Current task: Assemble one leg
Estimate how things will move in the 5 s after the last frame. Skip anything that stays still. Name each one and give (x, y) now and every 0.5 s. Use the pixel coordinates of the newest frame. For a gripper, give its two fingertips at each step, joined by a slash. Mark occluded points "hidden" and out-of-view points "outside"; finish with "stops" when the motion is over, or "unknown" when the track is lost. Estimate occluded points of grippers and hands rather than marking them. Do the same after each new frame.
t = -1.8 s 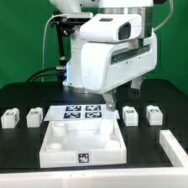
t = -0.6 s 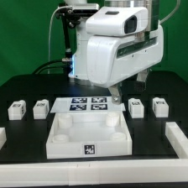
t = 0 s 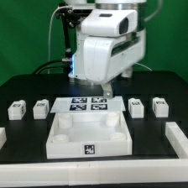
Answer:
white square tabletop: (89, 135) (89, 135) (89, 135) (89, 136) (87, 137) (111, 141) (131, 144) (133, 143) stops
robot gripper: (109, 98)/(126, 87) (90, 111)/(90, 99) (89, 127)/(89, 115) (89, 123)/(89, 120) (89, 123)/(89, 120) (109, 127)/(109, 124) (127, 131)/(126, 128) (129, 133)/(127, 126) (130, 136)/(126, 123) (129, 136)/(126, 123) (135, 112)/(143, 102)

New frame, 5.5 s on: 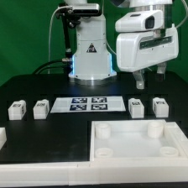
white table leg with tags: (160, 107) (160, 107) (160, 107) (160, 107) (160, 107) (160, 107) (162, 107) (162, 107) (162, 106) (157, 89) (156, 79)
robot gripper: (141, 89)/(160, 81) (142, 92)/(175, 86) (140, 93)/(174, 88) (143, 96)/(175, 92) (145, 100)/(176, 97) (148, 107)/(179, 104) (153, 109)/(173, 107) (154, 109)/(172, 107) (154, 108)/(171, 106) (151, 88)/(169, 85) (149, 72)/(167, 68)

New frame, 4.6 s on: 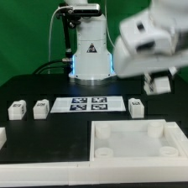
white table leg with tags: (157, 85) (156, 77) (157, 71) (153, 78) (165, 101) (169, 114) (170, 124) (171, 127) (170, 131) (169, 134) (169, 134)
robot gripper: (150, 84)/(169, 80) (148, 68)/(167, 65) (145, 56)/(166, 52) (141, 62)/(162, 58) (152, 85)/(173, 80) (156, 98)/(177, 93) (157, 108)/(178, 103) (158, 112)/(179, 107) (157, 116)/(178, 111) (155, 120)/(178, 114) (147, 122)/(185, 112)

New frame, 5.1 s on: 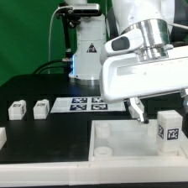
white table leg with tags: (169, 134) (170, 134) (170, 135) (170, 135) (170, 135) (170, 135) (167, 135) (168, 135) (169, 135) (171, 135) (173, 136)
robot gripper: (146, 122)/(186, 112) (143, 115)/(186, 105) (147, 119)/(186, 109) (152, 125)/(186, 116) (156, 130)/(185, 122) (158, 129)/(183, 124) (156, 125)/(179, 130) (155, 125)/(179, 129) (154, 127)/(183, 127) (152, 130)/(186, 125) (159, 130)/(186, 126)

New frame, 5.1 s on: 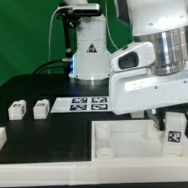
white table leg with tags: (174, 136) (167, 135) (166, 135) (168, 136) (168, 136) (168, 136) (167, 135) (168, 136) (169, 136) (171, 137) (171, 137)
robot gripper: (161, 130)/(186, 126) (156, 127)/(181, 130) (157, 123)/(179, 134) (152, 125)/(186, 132) (149, 131)/(186, 128) (149, 136)/(185, 124) (155, 132)/(180, 130) (156, 127)/(179, 135) (161, 125)/(178, 138) (157, 125)/(185, 137) (152, 129)/(186, 131)

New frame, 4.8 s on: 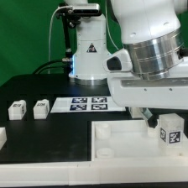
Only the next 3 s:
white square tabletop: (134, 144) (134, 144) (134, 144) (134, 144) (132, 144) (129, 143) (127, 143)
white table leg with tags: (171, 137) (171, 137) (170, 137) (170, 137) (168, 137) (165, 136) (163, 136)
robot gripper: (152, 127)/(186, 133) (152, 132)/(186, 127) (155, 130)/(184, 129) (161, 124)/(179, 136) (163, 121)/(180, 136) (165, 118)/(181, 135) (166, 116)/(182, 134)

